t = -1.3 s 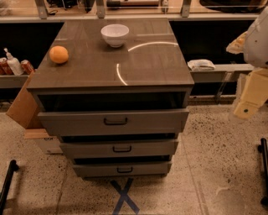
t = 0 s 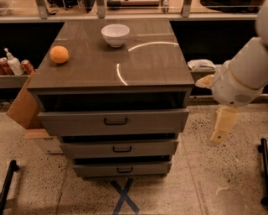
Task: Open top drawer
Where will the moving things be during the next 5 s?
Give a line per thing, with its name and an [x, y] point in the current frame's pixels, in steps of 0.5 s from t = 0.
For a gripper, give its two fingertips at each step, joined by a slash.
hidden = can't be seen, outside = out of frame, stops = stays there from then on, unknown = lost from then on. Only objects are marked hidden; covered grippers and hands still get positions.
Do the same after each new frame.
grey drawer with black handle: [113, 115] [113, 115] [113, 115] [113, 115] [113, 115] [113, 115] [113, 115] [113, 117] [113, 121] [113, 125] [113, 125]
robot gripper with yellow fingers: [196, 84]/[212, 144] [187, 92]/[204, 149] [179, 100]/[196, 154] [169, 104]/[182, 155] [161, 106]/[172, 153] [157, 105]/[165, 150] [152, 103]/[160, 147] [151, 108]/[154, 142] [150, 118]/[152, 138] [150, 126]/[152, 135] [150, 126]/[152, 136]

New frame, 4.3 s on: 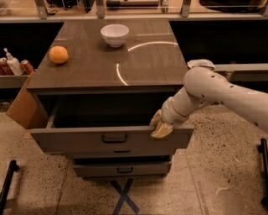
grey drawer with black handle: [113, 125] [113, 125] [113, 125] [113, 126] [113, 126] [113, 126] [113, 127] [113, 127] [112, 130] [112, 135] [112, 138]
robot gripper with yellow fingers: [150, 126]/[152, 135] [150, 126]/[152, 136] [150, 127]/[152, 136] [150, 127]/[152, 136] [150, 117]/[155, 144] [150, 107]/[159, 152] [147, 113]/[158, 157] [145, 123]/[156, 162] [144, 133]/[152, 159] [145, 141]/[149, 157] [146, 147]/[150, 161]

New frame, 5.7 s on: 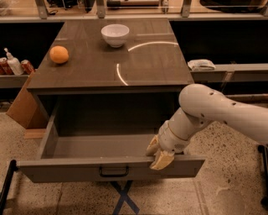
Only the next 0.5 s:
robot gripper with yellow fingers: [147, 154]/[151, 168] [148, 151]/[154, 172]

